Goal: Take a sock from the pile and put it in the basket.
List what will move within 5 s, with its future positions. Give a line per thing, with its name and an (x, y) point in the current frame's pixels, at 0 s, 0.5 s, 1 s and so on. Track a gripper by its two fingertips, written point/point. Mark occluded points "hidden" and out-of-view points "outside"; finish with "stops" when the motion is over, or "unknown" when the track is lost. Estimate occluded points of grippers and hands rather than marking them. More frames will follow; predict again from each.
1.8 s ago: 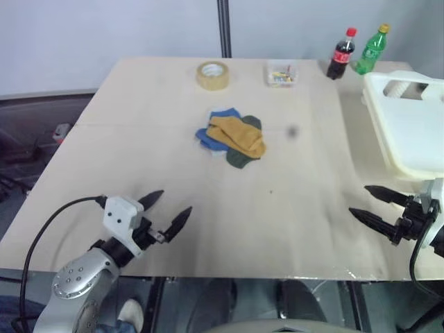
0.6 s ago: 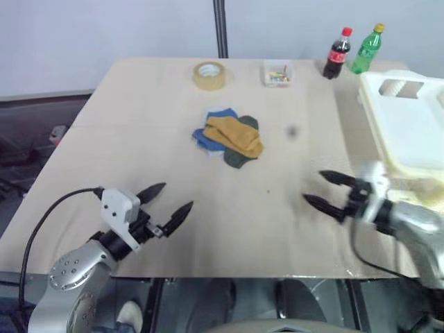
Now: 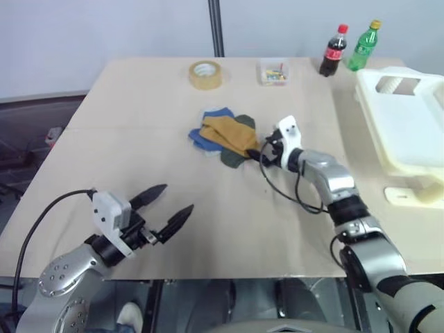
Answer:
mustard yellow sock: (231, 133) (228, 133) (230, 133) (279, 156) (285, 174) (265, 194) (261, 205) (260, 204) (263, 204) (266, 224) (262, 220)
left gripper: (167, 185)/(194, 205) (164, 188)/(192, 207) (165, 187)/(194, 207) (168, 187)/(196, 208) (173, 187)/(200, 208) (176, 187)/(203, 208) (178, 185)/(205, 206) (179, 185)/(205, 205) (178, 185)/(204, 204) (178, 185)/(204, 204) (182, 185)/(206, 205)
right gripper: (264, 139)/(246, 151) (253, 139)/(247, 144) (250, 132)/(249, 134) (303, 146)/(301, 148) (290, 163)/(288, 168) (265, 152)/(256, 168) (272, 162)/(268, 191) (275, 189)/(281, 217) (283, 205)/(284, 216) (285, 223)/(285, 228) (279, 205)/(278, 209)

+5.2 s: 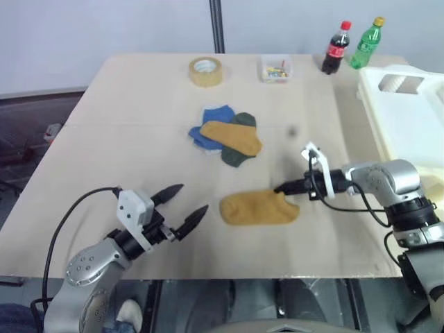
mustard yellow sock: (259, 208) (261, 200) (264, 197) (265, 195) (287, 198) stops
mustard yellow sock: (233, 137) (234, 136) (234, 136) (234, 137) (234, 137) (233, 138) (234, 138) (231, 137) (230, 136) (277, 160) (287, 161)
left gripper: (184, 185)/(208, 205) (191, 192)/(212, 216) (197, 196)/(216, 222) (200, 195)/(218, 222) (200, 195)/(219, 221) (201, 194)/(220, 221) (192, 169)/(215, 191) (178, 157)/(204, 175) (178, 162)/(204, 180) (193, 169)/(216, 189) (229, 156)/(250, 173)
right gripper: (275, 189)/(274, 191) (283, 177)/(281, 184) (295, 166)/(288, 180) (297, 189)/(293, 201) (321, 196)/(319, 206) (326, 188)/(326, 218) (288, 146)/(275, 169) (262, 136)/(248, 147) (257, 141)/(257, 144) (304, 165)/(303, 168) (314, 156)/(303, 175)

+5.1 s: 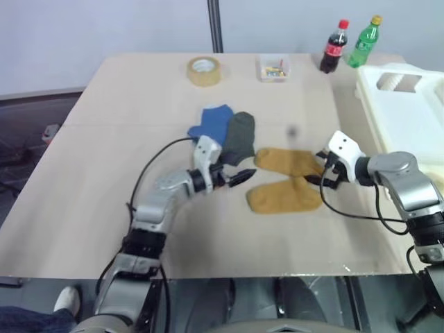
mustard yellow sock: (289, 162) (290, 162) (291, 161) (289, 161) (283, 167) (282, 194) (285, 196) (286, 195) (286, 190) (284, 188) (283, 188)
left gripper: (236, 154)/(257, 170) (263, 159)/(276, 177) (265, 160)/(271, 167) (263, 164)/(266, 166) (255, 175)/(258, 176) (257, 205)/(260, 208) (264, 210)/(268, 212) (264, 213)/(267, 215) (261, 202)/(264, 204) (257, 192)/(263, 197) (255, 184)/(266, 195)
right gripper: (316, 154)/(303, 177) (315, 155)/(302, 178) (313, 157)/(303, 176) (308, 165)/(306, 168) (307, 167)/(305, 171) (305, 183)/(304, 188) (309, 184)/(307, 194) (314, 170)/(305, 196) (301, 167)/(290, 190) (290, 167)/(278, 189) (288, 164)/(275, 185)

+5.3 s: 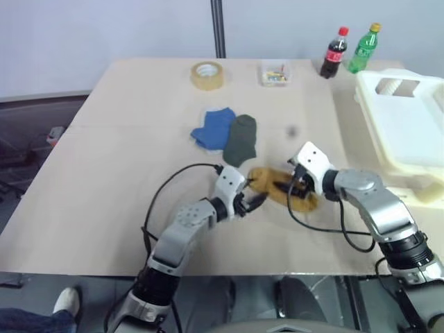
mustard yellow sock: (284, 189) (284, 189) (283, 195) (282, 199) (281, 198) (284, 199) (289, 201) (294, 203) (312, 202) (308, 197) (302, 192)
mustard yellow sock: (282, 187) (283, 188) (283, 194) (281, 197) (280, 197) (283, 198) (287, 199) (293, 200) (310, 198) (307, 194) (301, 190)
left gripper: (254, 180)/(268, 194) (238, 173)/(258, 183) (251, 178)/(261, 179) (266, 189)/(269, 187) (267, 194)/(271, 193) (271, 194)/(275, 192) (276, 193)/(281, 189) (284, 189)/(289, 185) (287, 192)/(294, 180) (288, 186)/(295, 174) (291, 182)/(294, 170)
right gripper: (287, 162)/(273, 182) (284, 162)/(271, 184) (282, 171)/(271, 195) (279, 175)/(269, 200) (278, 175)/(268, 200) (278, 175)/(269, 201) (278, 174)/(271, 201) (278, 173)/(275, 200) (308, 172)/(304, 201) (297, 166)/(295, 196) (291, 166)/(283, 191)

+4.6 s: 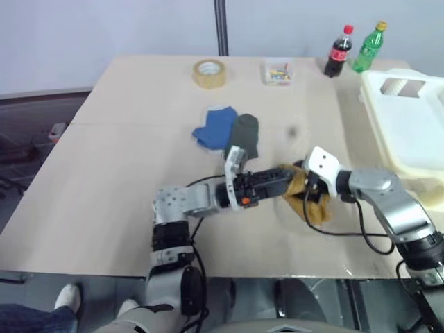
mustard yellow sock: (307, 196) (300, 191) (297, 192) (284, 196) (283, 205) (283, 197) (283, 190) (284, 192) (284, 191) (288, 189) (291, 188)
mustard yellow sock: (305, 193) (300, 189) (296, 191) (284, 194) (283, 203) (283, 196) (282, 189) (283, 191) (283, 190) (287, 188) (290, 187)
left gripper: (289, 185)/(296, 172) (291, 182)/(294, 169) (286, 163)/(294, 152) (277, 159)/(284, 149) (251, 183)/(256, 181) (242, 185)/(252, 192) (233, 188)/(247, 203) (229, 184)/(245, 200) (230, 185)/(246, 200) (243, 181)/(257, 192) (261, 177)/(270, 182)
right gripper: (293, 164)/(291, 194) (290, 166)/(281, 190) (309, 162)/(294, 184) (300, 181)/(287, 199) (288, 183)/(287, 213) (291, 171)/(284, 197) (294, 159)/(281, 181) (288, 174)/(276, 197) (282, 174)/(278, 200) (286, 171)/(282, 195) (293, 165)/(285, 187)

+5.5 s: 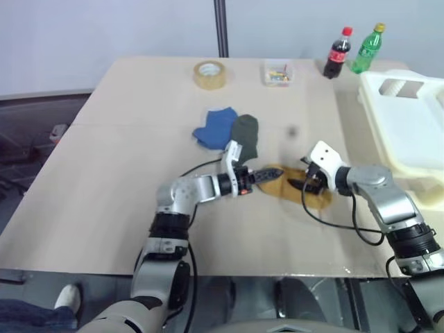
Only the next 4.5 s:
mustard yellow sock: (295, 187) (302, 188) (315, 191) (320, 192) (320, 194) (319, 194) (316, 193) (322, 194) (368, 147) (433, 135)
mustard yellow sock: (294, 185) (301, 186) (314, 189) (318, 190) (318, 191) (318, 191) (315, 191) (321, 191) (367, 146) (432, 133)
left gripper: (280, 174)/(284, 171) (294, 172)/(298, 168) (308, 178)/(312, 175) (319, 184)/(324, 182) (323, 187)/(327, 185) (324, 187)/(329, 185) (317, 187)/(321, 184) (280, 182)/(290, 213) (286, 167)/(301, 199) (296, 141)/(318, 172)
right gripper: (300, 160)/(287, 180) (305, 160)/(294, 183) (339, 167)/(322, 187) (340, 177)/(321, 185) (336, 182)/(318, 191) (335, 187)/(314, 195) (317, 192)/(314, 194) (323, 194)/(321, 196) (367, 148)/(365, 150) (438, 133)/(438, 136)

